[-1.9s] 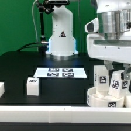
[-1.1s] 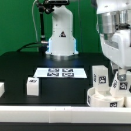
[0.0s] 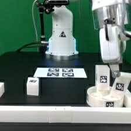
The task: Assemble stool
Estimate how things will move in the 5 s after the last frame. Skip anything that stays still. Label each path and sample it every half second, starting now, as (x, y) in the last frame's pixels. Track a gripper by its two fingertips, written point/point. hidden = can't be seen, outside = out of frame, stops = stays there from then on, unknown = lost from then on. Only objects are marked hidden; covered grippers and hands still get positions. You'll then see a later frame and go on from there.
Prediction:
gripper: (121, 73)/(118, 78) (94, 65)/(95, 68) (90, 66)/(90, 70) (74, 68)/(83, 73) (63, 68)/(73, 72) (55, 71)/(78, 75) (50, 72)/(76, 74) (20, 76)/(45, 78) (20, 77)/(44, 78) (22, 85)/(44, 85) (24, 83)/(46, 82)

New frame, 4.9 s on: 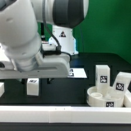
white tagged stool leg: (33, 86) (33, 86) (33, 86) (33, 86) (37, 80) (49, 70) (57, 70) (65, 72) (73, 73) (82, 74) (90, 74)
gripper: (25, 83)/(47, 82) (20, 83)/(42, 83) (21, 88)/(42, 88) (26, 89)/(37, 89) (30, 82)/(41, 82) (50, 64)/(62, 66) (50, 70)/(62, 72) (61, 65)/(74, 66) (68, 68)/(81, 69) (78, 69)/(92, 70) (89, 66)/(103, 67)

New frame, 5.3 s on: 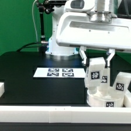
white round stool seat: (105, 98) (105, 98) (105, 98) (105, 98) (105, 98) (104, 98) (102, 98) (103, 98) stops
white tagged stool leg: (103, 80) (103, 80) (103, 80) (103, 80) (103, 80) (103, 80) (100, 80) stops
white tagged stool leg: (120, 86) (120, 86) (120, 86) (120, 86) (120, 86) (119, 86) (117, 86) (119, 86) stops
white tagged stool leg: (95, 74) (100, 75) (99, 76) (101, 78) (100, 80) (99, 83) (97, 82) (99, 84) stops
gripper: (89, 66)/(102, 67) (95, 65)/(107, 67) (95, 66)/(106, 68) (98, 68)/(109, 70) (97, 71)/(108, 73) (94, 74)/(105, 76) (90, 73)/(108, 76) (87, 62)/(109, 65) (85, 60)/(108, 63) (71, 58)/(95, 58) (76, 61)/(100, 61)

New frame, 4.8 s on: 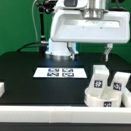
gripper: (77, 61)/(101, 61) (82, 61)/(104, 61) (85, 62)/(100, 62) (96, 69)/(99, 67) (95, 75)/(97, 71) (95, 74)/(96, 72) (94, 74)/(96, 72) (90, 73)/(97, 73) (91, 73)/(103, 73) (96, 72)/(108, 73) (99, 72)/(110, 73)

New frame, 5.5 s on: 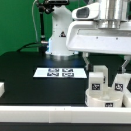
white tagged stool leg: (101, 80) (101, 80) (100, 80) (98, 81) (95, 81) (92, 82) (92, 84) stops
white tagged stool leg: (120, 87) (120, 87) (120, 86) (120, 85) (120, 84) (118, 82) (114, 81) (113, 81) stops
white tagged stool leg: (96, 86) (95, 86) (96, 86) (98, 86) (100, 86) (108, 86) (112, 86) (112, 86) (112, 87) (113, 88) (113, 88)
gripper: (93, 70)/(117, 73) (87, 71)/(114, 73) (84, 74)/(110, 76) (93, 76)/(107, 77) (94, 76)/(107, 78) (103, 76)/(112, 78) (111, 77)/(115, 78) (114, 76)/(113, 78) (114, 76)/(112, 78) (113, 68)/(117, 71) (108, 68)/(127, 71)

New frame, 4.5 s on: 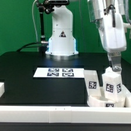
white tagged stool leg: (112, 81) (112, 81) (112, 81) (112, 81) (112, 81) (112, 81) (112, 81) (112, 81) (112, 81) (112, 81) (108, 81)
white tagged stool leg: (113, 88) (113, 88) (113, 88) (113, 88) (113, 88) (113, 88) (113, 88) (112, 87) (113, 88) (113, 88) (118, 88)
gripper: (113, 68)/(117, 71) (108, 68)/(127, 71) (105, 68)/(130, 70) (104, 71)/(130, 70) (102, 71)/(126, 69) (105, 77)/(124, 74) (106, 83)/(124, 79) (110, 82)/(120, 80) (109, 81)/(122, 81) (106, 81)/(120, 82) (113, 80)/(124, 83)

